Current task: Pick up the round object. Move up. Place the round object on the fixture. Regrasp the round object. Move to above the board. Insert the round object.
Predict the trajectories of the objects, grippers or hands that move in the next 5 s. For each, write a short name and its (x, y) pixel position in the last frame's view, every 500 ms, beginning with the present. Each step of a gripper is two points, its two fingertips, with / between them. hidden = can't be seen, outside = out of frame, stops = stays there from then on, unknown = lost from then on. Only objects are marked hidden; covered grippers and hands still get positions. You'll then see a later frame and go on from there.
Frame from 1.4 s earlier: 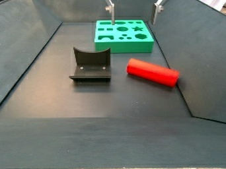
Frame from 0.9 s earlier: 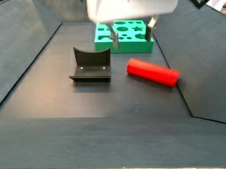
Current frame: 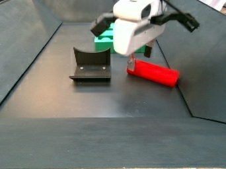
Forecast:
red cylinder: (153, 73) (153, 73) (154, 73) (154, 72) (155, 66) (155, 59) (158, 46) (163, 29) (147, 30) (131, 32) (115, 28)
gripper: (132, 68)/(146, 57) (133, 76)/(144, 65) (137, 74)/(142, 69) (138, 74)/(143, 68) (137, 72)/(142, 67) (138, 61)/(143, 56) (139, 50)/(144, 45) (142, 32)/(148, 27) (134, 27)/(142, 24) (117, 30)/(128, 29) (105, 31)/(117, 31)

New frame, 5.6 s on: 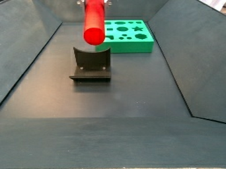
red cylinder: (95, 19) (94, 21) (94, 21) (95, 24) (94, 33) (93, 44) (93, 49) (93, 50) stops
gripper: (88, 16)/(101, 16) (86, 12)/(99, 12) (87, 10)/(99, 10) (87, 9)/(99, 9) (88, 28)/(100, 28) (88, 40)/(99, 40) (84, 41)/(104, 41) (79, 27)/(105, 27) (76, 8)/(105, 8) outside outside

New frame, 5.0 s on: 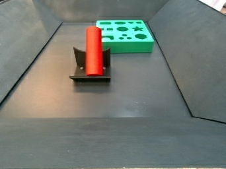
red cylinder: (94, 51) (94, 51) (94, 51) (94, 51) (94, 51) (94, 51) (94, 51) (94, 51) (93, 42) (94, 24) (95, 4)
gripper: outside outside outside outside outside outside (77, 22)/(105, 20) (79, 40)/(105, 39) (86, 32)/(98, 31) (86, 12)/(99, 11) outside

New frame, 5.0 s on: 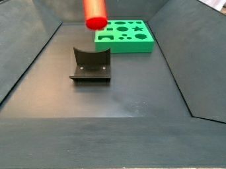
red cylinder: (95, 4) (95, 0) hidden hidden hidden hidden hidden (120, 1) (120, 5) (122, 10) (123, 13)

